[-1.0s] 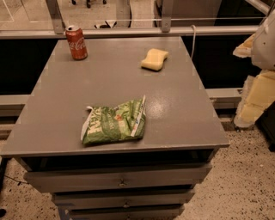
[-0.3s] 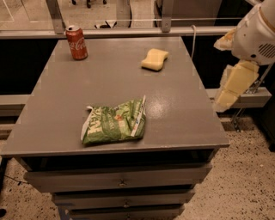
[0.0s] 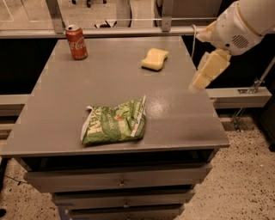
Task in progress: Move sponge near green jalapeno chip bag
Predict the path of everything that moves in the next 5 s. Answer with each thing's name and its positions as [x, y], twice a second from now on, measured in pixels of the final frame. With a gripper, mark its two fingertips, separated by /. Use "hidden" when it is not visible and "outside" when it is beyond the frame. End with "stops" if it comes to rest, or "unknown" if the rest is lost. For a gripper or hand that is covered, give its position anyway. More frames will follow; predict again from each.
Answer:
yellow sponge: [155, 60] [155, 60] [155, 60] [155, 60] [155, 60] [154, 60] [153, 61] [155, 62] [161, 57] [173, 78] [174, 93]
robot gripper: [192, 89]/[198, 37] [173, 75]/[187, 32] [159, 70]/[180, 34] [148, 71]/[170, 37] [140, 70]/[162, 42] [143, 70]/[158, 48] [145, 69]/[154, 55] [148, 66]/[153, 57] [156, 59]/[158, 52] [172, 80]/[170, 74] [175, 95]/[173, 88]

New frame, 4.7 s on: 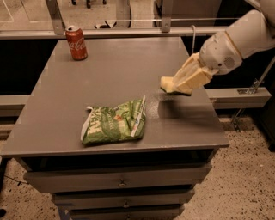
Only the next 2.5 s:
yellow sponge: [177, 86] [172, 97] [168, 108] [166, 121] [167, 128] [167, 128]
robot gripper: [177, 88]/[174, 81] [175, 99]/[172, 91] [172, 111]/[169, 102] [172, 123]/[165, 107] [189, 141]/[162, 91] [195, 143]/[165, 85]

